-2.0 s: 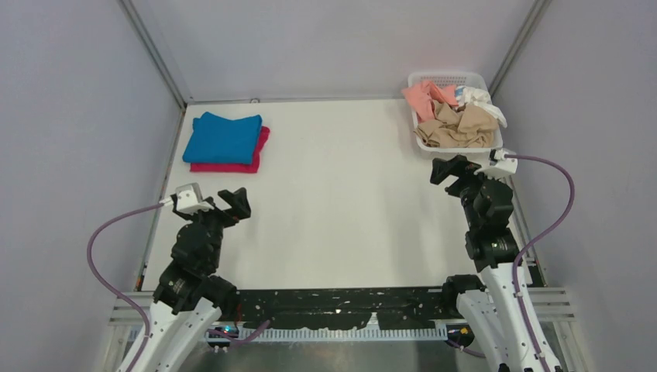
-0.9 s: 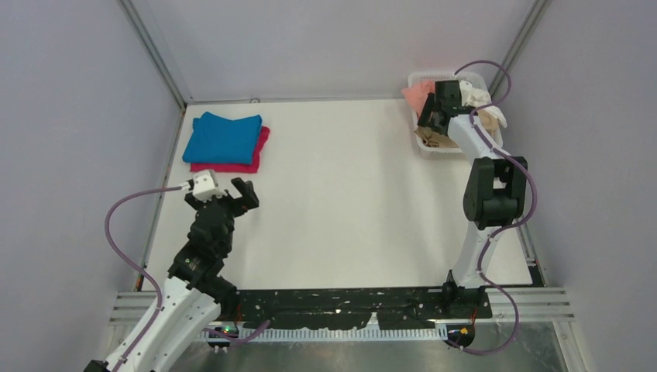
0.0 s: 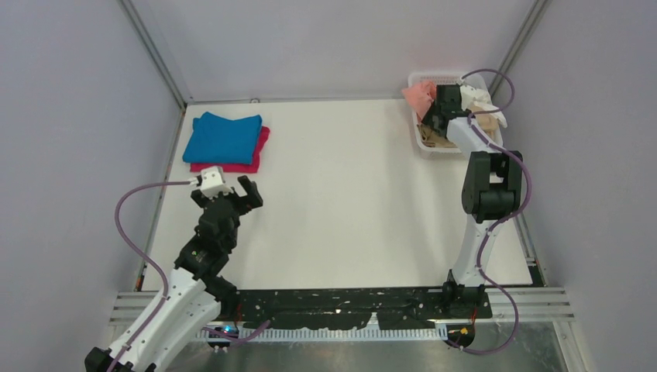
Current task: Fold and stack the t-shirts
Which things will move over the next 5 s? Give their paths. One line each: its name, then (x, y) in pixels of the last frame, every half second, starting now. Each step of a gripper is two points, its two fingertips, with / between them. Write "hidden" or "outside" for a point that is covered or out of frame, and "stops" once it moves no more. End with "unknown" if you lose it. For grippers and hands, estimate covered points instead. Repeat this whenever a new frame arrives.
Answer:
tan t-shirt: (457, 126) (457, 126) (474, 107) (464, 123) (389, 153) (329, 170) (338, 193) stops
robot's left gripper: (222, 191)/(253, 182) (222, 191)/(253, 182) (219, 189)/(249, 180) (221, 189)/(251, 180) (228, 191)/(258, 183) (232, 194)/(261, 186) (245, 197)/(274, 191) (259, 198)/(287, 192) (279, 203)/(304, 198) (284, 220)/(299, 218) (287, 215)/(288, 215)
robot's right gripper: (430, 122)/(446, 131) (440, 123)/(441, 124) (512, 45)/(514, 46) outside (422, 5)/(424, 2) (351, 52)/(353, 51) (396, 168)/(407, 169) (396, 150)/(426, 156) (362, 206)/(389, 200) (355, 241)/(381, 230) (353, 264)/(377, 246)

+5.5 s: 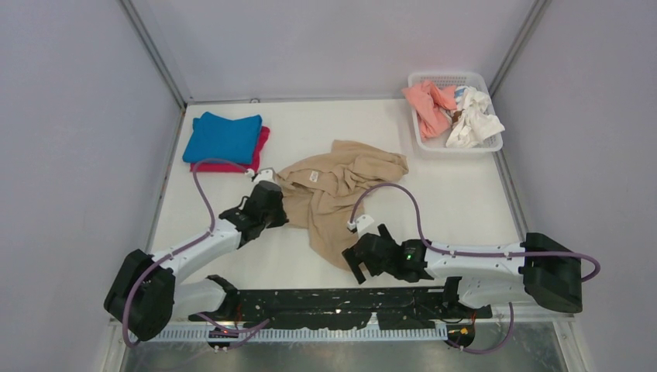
tan t-shirt: (338, 193) (338, 193) (338, 191) (332, 168) (338, 155) (318, 168) (320, 153) (285, 68) (316, 124) (330, 151) (333, 164)
robot's left gripper: (283, 214)/(284, 214) (283, 214)/(284, 213) (280, 211)/(280, 211) (241, 163)/(242, 162) (176, 119)/(177, 119) (138, 100)/(139, 100) (207, 45)/(208, 45) (181, 6)/(182, 5) (255, 143)/(256, 143) (283, 191)/(284, 191) (276, 222)/(277, 222)
robot's right gripper: (354, 270)/(378, 252) (351, 269)/(368, 256) (354, 258)/(356, 257) (418, 159)/(420, 159) (480, 83)/(482, 83) (517, 49)/(519, 48) (436, 30)/(438, 30) outside (406, 111)/(408, 111) (408, 165)/(410, 165) (428, 189)/(429, 189)

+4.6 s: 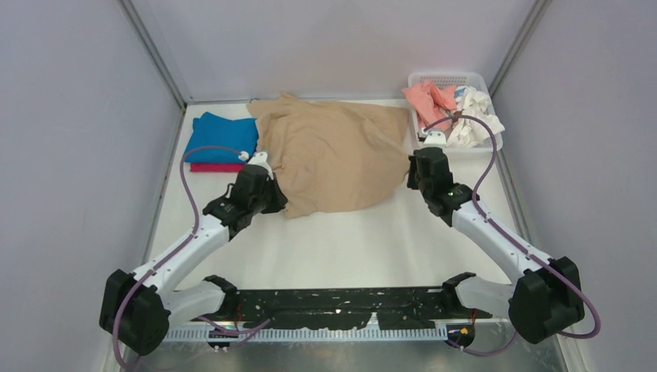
tan t-shirt: (331, 153) (334, 167) (335, 179) (336, 183) stops
robot's left gripper: (284, 199)/(285, 199) (274, 229)/(275, 229) (275, 256)/(276, 256) (271, 257)/(296, 258) (257, 230)/(286, 224) (234, 249)/(261, 233) (245, 256)/(271, 242) (264, 269)/(285, 261) (276, 265)/(285, 262) (279, 268)/(284, 266) (278, 268)/(279, 268)
robot's right gripper: (412, 171)/(414, 171) (429, 199)/(431, 199) (430, 225)/(433, 225) (420, 223)/(452, 226) (360, 207)/(386, 203) (284, 248)/(302, 232) (294, 219)/(316, 213) (296, 212)/(318, 211) stops

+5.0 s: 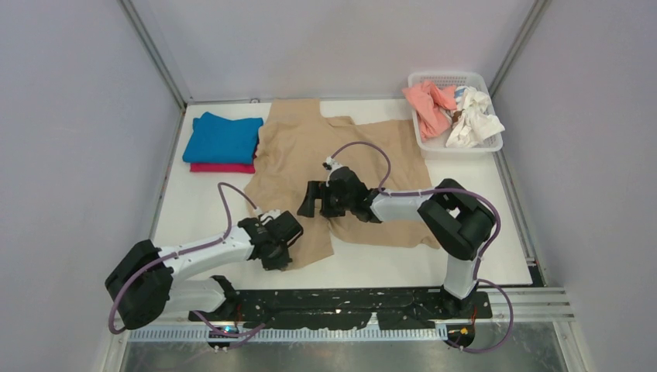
tan t-shirt: (336, 184) (333, 187) (333, 188) (333, 188) (333, 188) (333, 189) (334, 191) (334, 192) (335, 188) (335, 177) (335, 170)
robot's left gripper: (281, 266)/(282, 266) (254, 277)/(255, 277) (250, 274)/(251, 274) (259, 273)/(260, 273) (258, 270)/(259, 270) (258, 271)/(259, 271) (259, 274)/(260, 274) (243, 269)/(243, 269) (252, 239)/(253, 239) (256, 200)/(257, 200) (255, 183)/(255, 183)
robot's right gripper: (299, 212)/(321, 212) (315, 218)/(338, 215) (420, 213)/(446, 229) (437, 243)/(454, 258) (433, 240)/(443, 250) (438, 246)/(439, 247) (441, 245)/(442, 245) (444, 245)/(445, 246) (440, 231)/(441, 232) (434, 199)/(435, 200) (434, 185)/(436, 187)

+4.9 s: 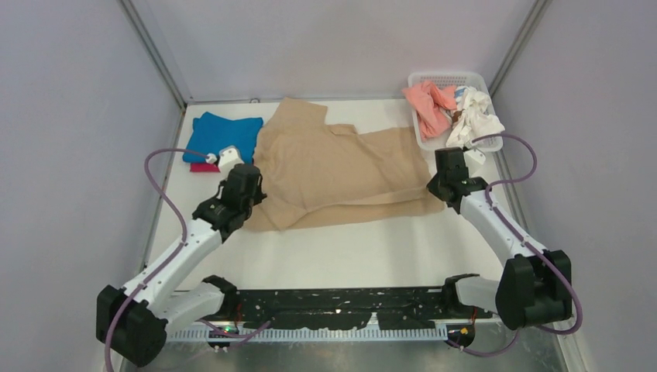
tan t-shirt: (335, 171) (335, 169) (335, 169) (335, 169) (335, 170) (335, 174) (327, 189) (326, 192) (327, 196) (330, 204) (331, 213)
robot's left gripper: (254, 188)/(254, 188) (257, 174)/(257, 174) (245, 159)/(272, 145) (266, 206)/(292, 194) (274, 209)/(298, 198) (268, 214)/(293, 202) (256, 242)/(281, 229) (256, 217)/(282, 205) (257, 221)/(283, 209) (260, 230)/(283, 216) (258, 245)/(280, 230)
robot's right gripper: (435, 187)/(437, 188) (432, 178)/(433, 179) (423, 154)/(444, 171) (402, 182)/(425, 194) (398, 184)/(421, 196) (403, 200)/(427, 212) (416, 229)/(442, 243) (387, 198)/(411, 207) (386, 201)/(409, 212) (402, 230)/(426, 245) (407, 242)/(431, 257)

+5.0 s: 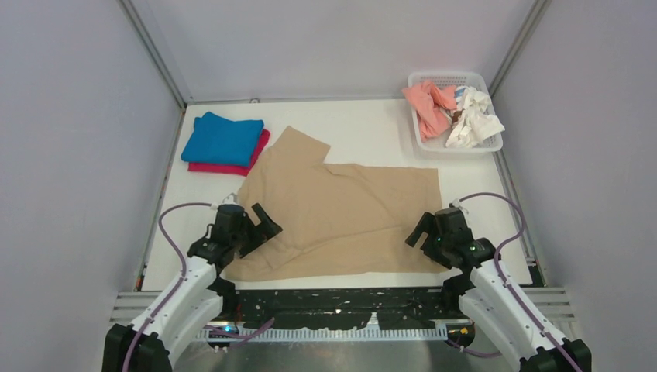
robot's left gripper: (258, 245)/(280, 230) (252, 244)/(276, 229) (255, 134)/(285, 125) (275, 106)/(302, 100) (286, 130)/(306, 114) (279, 143)/(301, 130) (274, 135)/(300, 127) (280, 114)/(306, 112) (285, 107)/(310, 106) (275, 137)/(299, 126) (272, 142)/(290, 133)
robot's right gripper: (407, 242)/(431, 257) (411, 227)/(437, 239) (422, 164)/(449, 177) (432, 165)/(457, 181) (427, 168)/(452, 184) stops

